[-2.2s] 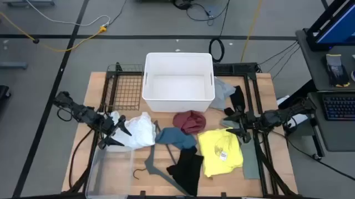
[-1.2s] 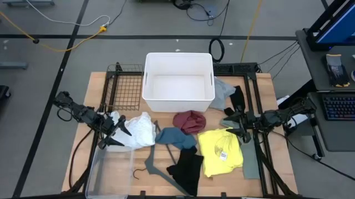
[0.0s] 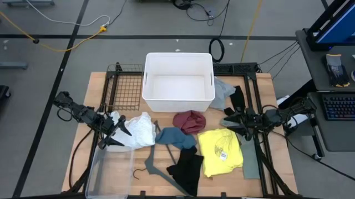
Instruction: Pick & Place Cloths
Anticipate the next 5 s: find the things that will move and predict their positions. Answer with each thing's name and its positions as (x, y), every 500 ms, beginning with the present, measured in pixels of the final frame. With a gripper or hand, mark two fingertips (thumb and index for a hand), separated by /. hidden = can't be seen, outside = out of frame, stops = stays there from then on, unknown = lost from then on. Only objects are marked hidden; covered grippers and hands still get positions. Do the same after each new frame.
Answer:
robot's left gripper: (131, 136)/(124, 146) (131, 136)/(124, 146) (131, 130)/(126, 141) (132, 122)/(129, 135) (130, 114)/(128, 126) (130, 110)/(129, 122) stops
robot's right gripper: (228, 127)/(224, 119) (238, 113)/(232, 106) (241, 108)/(235, 103) (238, 97)/(237, 93) (238, 95)/(238, 92) (229, 108)/(229, 101) (222, 132)/(225, 124) (232, 142)/(236, 134) (227, 144)/(231, 136) (226, 143)/(230, 136) (228, 145)/(236, 141)

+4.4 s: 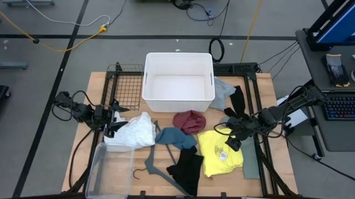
yellow folded shirt: (220, 151) (220, 151) (220, 151) (217, 153) (214, 154) (214, 153) (214, 153) (211, 149) (205, 132) (195, 97) (179, 79)
robot's right gripper: (226, 143)/(230, 136) (227, 144)/(234, 140) (225, 143)/(233, 140) (223, 140)/(230, 140) (224, 139)/(230, 140) (227, 139)/(228, 139) (218, 141)/(218, 141) (214, 142)/(214, 142) (218, 125)/(217, 124) (207, 95)/(207, 94) (191, 77)/(191, 76)

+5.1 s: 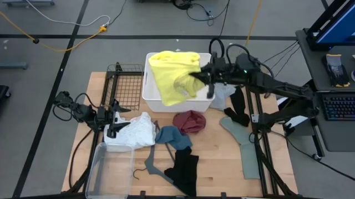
yellow folded shirt: (176, 76) (180, 76) (183, 78) (184, 84) stops
black-gloved hand: outside outside (197, 194)/(205, 189) (186, 192)/(193, 186) (183, 192)/(189, 185) outside outside outside outside outside outside
robot's left gripper: (131, 111)/(130, 123) (131, 111)/(130, 123) (131, 111)/(130, 123) (130, 111)/(129, 122) (130, 110)/(129, 122) (125, 105)/(123, 116) (124, 105)/(122, 116) (130, 101)/(130, 112) (142, 107)/(144, 118) (152, 112)/(155, 123) (139, 117)/(143, 127)
robot's right gripper: (189, 70)/(189, 70) (191, 57)/(191, 56) (187, 72)/(187, 71) (184, 80)/(184, 80) (183, 78)/(183, 75) (179, 78)/(181, 72) (186, 75)/(188, 69) (204, 83)/(206, 77) (217, 94)/(218, 88) (229, 99)/(229, 93) (229, 102)/(229, 96)

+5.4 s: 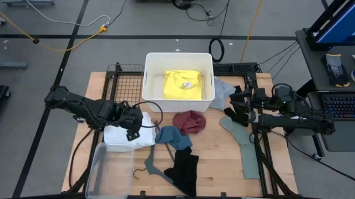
white folded cloth: (130, 132) (130, 132) (130, 132) (130, 132) (130, 132) (130, 132) (130, 133) (132, 131) (134, 130) (136, 128) (142, 107)
robot's left gripper: (134, 116)/(137, 127) (134, 119)/(138, 129) (130, 118)/(133, 128) (129, 121)/(132, 131) (135, 122)/(140, 131) (134, 123)/(139, 131) (135, 129)/(140, 137) (137, 131)/(139, 136) (139, 133)/(139, 134) (144, 127)/(145, 128) (140, 114)/(140, 115)

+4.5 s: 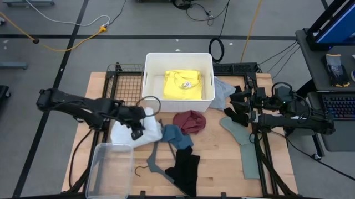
white folded cloth: (136, 128) (142, 107) (148, 86) (148, 58) (160, 47) (179, 54) (182, 63) (181, 72) (179, 80) (180, 83) (180, 84)
robot's left gripper: (144, 127)/(145, 128) (140, 114)/(140, 115) (135, 78)/(135, 79) (132, 36)/(132, 37) (157, 32)/(158, 33) (176, 44)/(177, 45) (171, 43)/(172, 45) (177, 57)/(178, 58) (184, 73)/(184, 75) (185, 83)/(185, 85) (183, 81)/(185, 86)

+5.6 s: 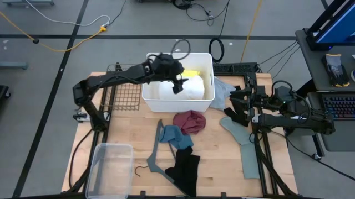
robot's left gripper: (184, 69)/(188, 79) (180, 81)/(182, 93) (176, 109)/(177, 116) (178, 129)/(179, 130) (176, 136)/(177, 138) (174, 137)/(176, 145) (171, 131)/(174, 141) (171, 131)/(173, 141) (172, 133)/(174, 143) (172, 130)/(173, 137) (172, 132)/(172, 132)

